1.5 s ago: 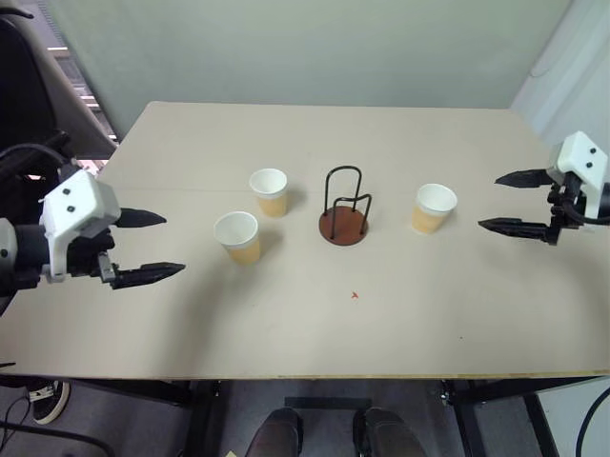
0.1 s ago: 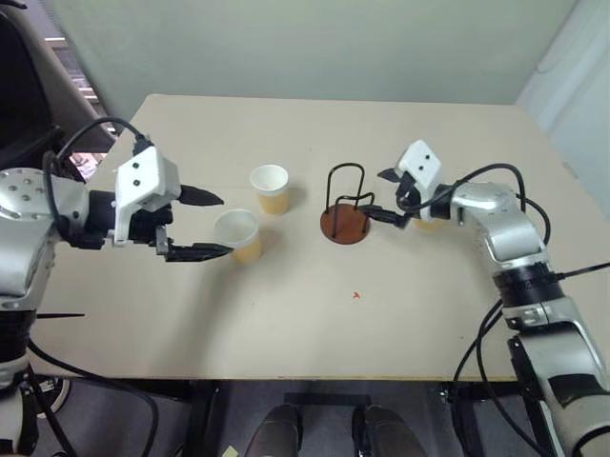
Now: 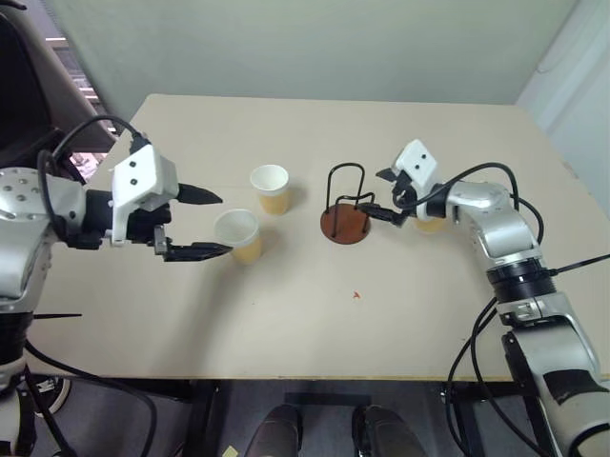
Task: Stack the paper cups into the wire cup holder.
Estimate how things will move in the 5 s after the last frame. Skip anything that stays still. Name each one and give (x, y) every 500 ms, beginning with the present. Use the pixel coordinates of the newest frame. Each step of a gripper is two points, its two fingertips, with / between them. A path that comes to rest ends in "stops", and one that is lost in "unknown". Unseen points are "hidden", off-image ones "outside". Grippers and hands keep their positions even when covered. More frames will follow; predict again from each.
wire cup holder with wooden base: (346, 208) (350, 235) (353, 262) (361, 275) stops
paper cup with tan sleeve: (433, 207) (433, 206) (433, 205) (431, 205) (432, 205) (432, 205) (431, 205) (429, 200) (431, 189) (389, 229) (368, 270)
left gripper: (223, 201)/(234, 248) (243, 210)/(248, 259) (264, 219)/(262, 269) (276, 222)/(271, 272) (276, 213)/(272, 262) (273, 200)/(272, 250) (269, 203)/(271, 253) (268, 206)/(271, 256) (272, 209)/(271, 259) (274, 213)/(272, 263) (273, 196)/(271, 248)
right gripper: (375, 174)/(356, 207) (375, 206)/(365, 228) (376, 238)/(374, 250) (382, 258)/(383, 265) (422, 231)/(412, 264) (466, 192)/(452, 230) (433, 202)/(427, 221) (426, 203)/(423, 211) (443, 190)/(438, 200) (396, 231)/(392, 240) (384, 213)/(388, 270)

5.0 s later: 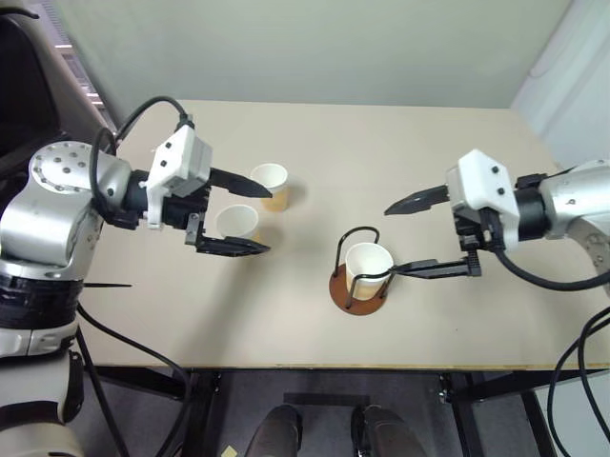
wire cup holder with wooden base: (360, 276) (369, 279) (377, 283) (374, 279) (376, 283) (374, 280) (375, 284) stops
paper cup with tan sleeve: (368, 270) (377, 274) (387, 277) (383, 274) (386, 277) (382, 275) (383, 279) stops
paper cup with tan sleeve: (270, 188) (276, 187) (282, 187) (280, 179) (350, 129) (390, 209) (393, 232) (388, 270) (383, 277) stops
left gripper: (273, 196)/(271, 248) (279, 192)/(273, 230) (285, 189)/(274, 211) (289, 189)/(290, 195) (345, 133)/(350, 148) (376, 216)/(375, 230) (379, 242)/(376, 252) (408, 239)/(367, 272) (296, 207)/(270, 249) (254, 221)/(232, 261) (243, 247)/(244, 258)
right gripper: (384, 213)/(388, 270) (443, 186)/(434, 236) (502, 158)/(480, 202) (507, 163)/(483, 206) (505, 189)/(489, 238) (510, 211)/(497, 273) (517, 216)/(498, 277) (518, 215)/(497, 273) (502, 207)/(488, 265) (490, 202)/(479, 258) (493, 203)/(481, 259)

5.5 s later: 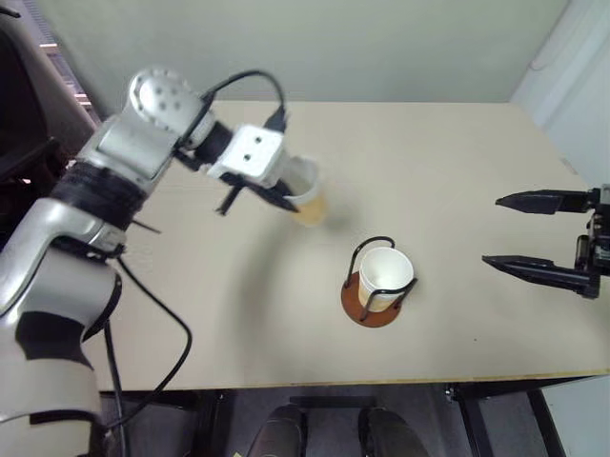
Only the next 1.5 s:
paper cup with tan sleeve: (301, 191) (389, 213) (388, 244) (386, 272)
left gripper: (293, 196)/(298, 211) (375, 222)/(375, 240) (384, 231)/(362, 256) (394, 232)/(347, 268)
right gripper: (495, 203)/(481, 258) (507, 219)/(488, 275) stops

